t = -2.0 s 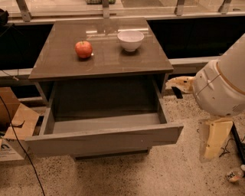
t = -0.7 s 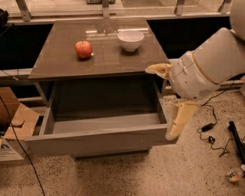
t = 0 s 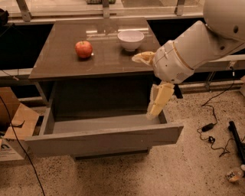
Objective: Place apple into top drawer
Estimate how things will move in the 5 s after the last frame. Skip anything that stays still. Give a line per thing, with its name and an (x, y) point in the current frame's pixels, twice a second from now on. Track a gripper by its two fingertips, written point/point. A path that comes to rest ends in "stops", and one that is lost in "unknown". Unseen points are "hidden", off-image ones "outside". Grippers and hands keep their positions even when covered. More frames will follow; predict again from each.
robot gripper with yellow fingers: (132, 59)/(149, 118) (128, 58)/(144, 116) (118, 57)/(129, 109) (112, 52)/(120, 99) (109, 47)/(116, 91) (107, 42)/(111, 82) (106, 41)/(109, 81) (99, 36)/(101, 76) (96, 33)/(95, 72) (92, 33)/(89, 71) (88, 33)/(83, 68)

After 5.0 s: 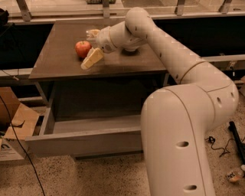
red apple: (83, 50) (83, 50) (83, 50) (83, 50) (81, 51) (80, 49) (80, 46) (86, 48) (92, 43) (97, 52) (100, 93)
robot gripper with yellow fingers: (88, 33)/(83, 68) (86, 32)/(81, 66) (85, 33)/(80, 65) (82, 36)/(78, 65) (78, 42)/(76, 60) (76, 40)/(75, 58) (76, 37)/(76, 56) (81, 39)/(82, 58) (85, 32)/(89, 56) (89, 41)/(94, 67) (93, 83)/(97, 106)

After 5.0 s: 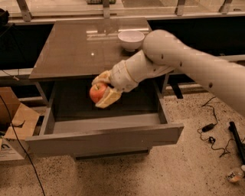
red apple: (100, 93) (102, 102) (103, 110) (104, 116) (104, 118) (105, 118) (105, 119) (107, 118) (106, 117) (104, 116) (104, 118)
robot gripper with yellow fingers: (93, 83)/(97, 106) (95, 92)/(99, 113) (97, 102)/(101, 121) (98, 108)/(102, 127) (98, 110)/(101, 127) (98, 110)/(101, 128) (99, 111)/(101, 128) (100, 110)/(103, 128) (100, 109)/(103, 127) (98, 108)/(101, 126) (98, 110)/(100, 127)

